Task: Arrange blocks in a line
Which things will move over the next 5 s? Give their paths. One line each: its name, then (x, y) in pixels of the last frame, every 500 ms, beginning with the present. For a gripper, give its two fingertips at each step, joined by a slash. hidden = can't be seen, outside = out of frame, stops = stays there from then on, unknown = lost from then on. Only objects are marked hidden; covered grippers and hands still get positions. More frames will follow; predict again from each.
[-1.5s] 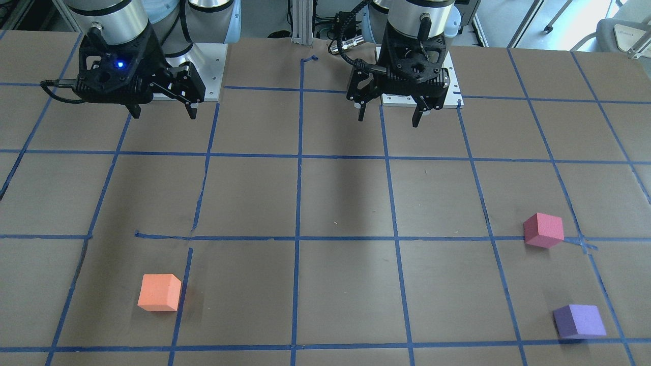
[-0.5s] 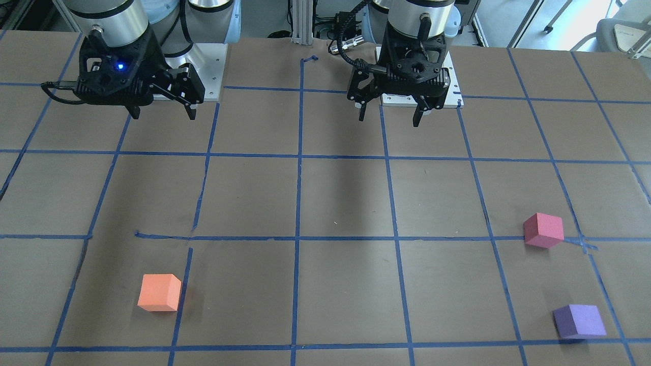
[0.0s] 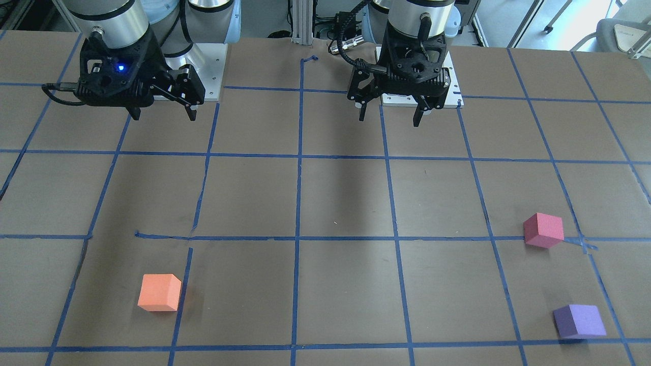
orange block: (160, 293) (160, 293) (160, 293) (160, 293) (160, 293) (160, 293) (160, 293) (160, 293) (160, 293) (166, 293) (177, 294)
robot's left gripper: (414, 121)/(364, 115) (414, 122)/(363, 115) (414, 124)/(363, 118) (414, 126)/(363, 119) (414, 126)/(363, 119) (416, 127)/(364, 120) (412, 141)/(360, 134) (407, 149)/(357, 142) stops
robot's right gripper: (192, 117)/(141, 117) (193, 118)/(142, 117) (193, 119)/(142, 118) (184, 126)/(132, 125) (179, 169)/(127, 169) (171, 228)/(121, 227) (175, 272)/(129, 271) (179, 286)/(136, 285) (176, 294)/(133, 291) (179, 298)/(143, 296) (179, 302)/(154, 301)

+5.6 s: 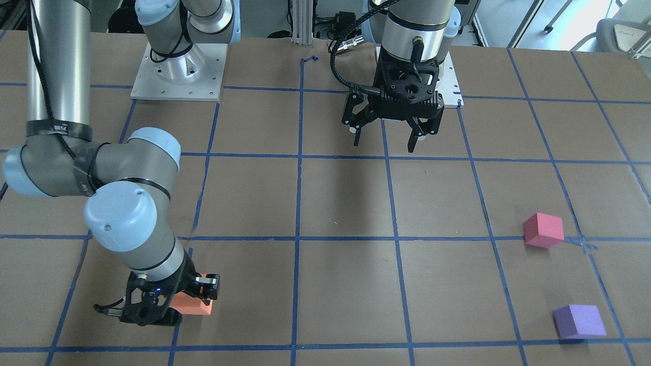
orange block: (192, 296) (255, 292) (313, 288) (317, 284) (317, 284) (317, 284) (317, 284) (317, 284) (317, 284) (317, 284) (353, 285)
robot's left gripper: (407, 148)/(357, 140) (406, 147)/(356, 140) (406, 147)/(356, 140) (407, 147)/(357, 140) (407, 148)/(357, 141) (399, 154)/(350, 154) (365, 195)/(318, 193) (342, 236)/(300, 234) (335, 254)/(295, 252) (331, 264)/(293, 262) (338, 273)/(316, 272)
robot's right gripper: (207, 300)/(181, 298) (286, 288)/(261, 286) (324, 289)/(300, 287) (334, 285)/(302, 282) (323, 283)/(281, 278) (245, 258)/(196, 256) (194, 174)/(142, 175) (183, 156)/(130, 156) (182, 133)/(129, 133) (184, 117)/(132, 117) (183, 115)/(131, 116)

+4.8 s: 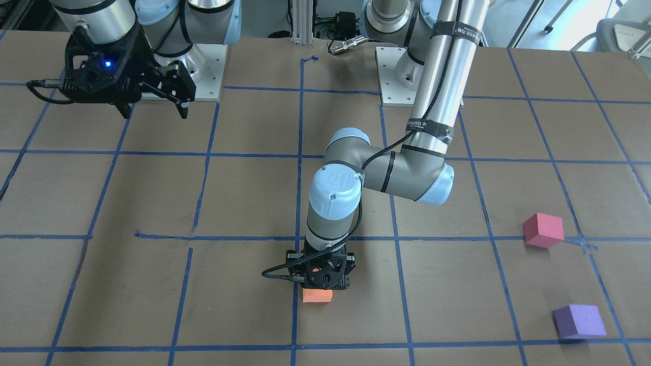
orange block: (317, 284) (406, 286) (495, 289) (561, 290) (564, 285) (567, 280) (568, 278) (560, 282) stops
robot's left gripper: (326, 267)/(302, 266) (389, 291)/(367, 292) (490, 299)/(467, 300) (578, 276)/(555, 275) (600, 260)/(579, 256) (579, 264)/(560, 260) (568, 269)/(550, 266) (557, 272)/(539, 271) (563, 273)/(533, 271) (578, 271)/(544, 268) (581, 268)/(548, 266)

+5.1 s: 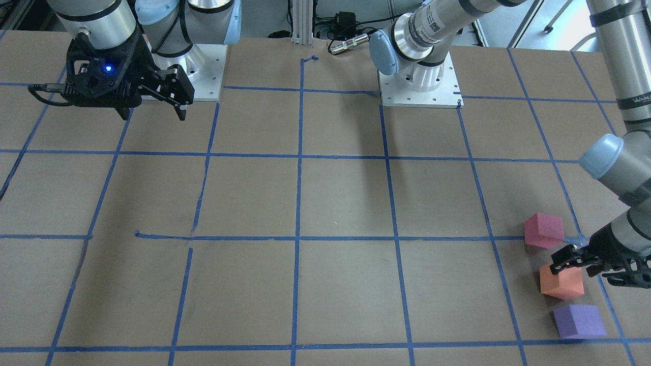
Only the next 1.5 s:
robot's left gripper: (582, 268)/(548, 265) (589, 259)/(554, 255) (600, 189)/(558, 183) (515, 152)/(466, 146)

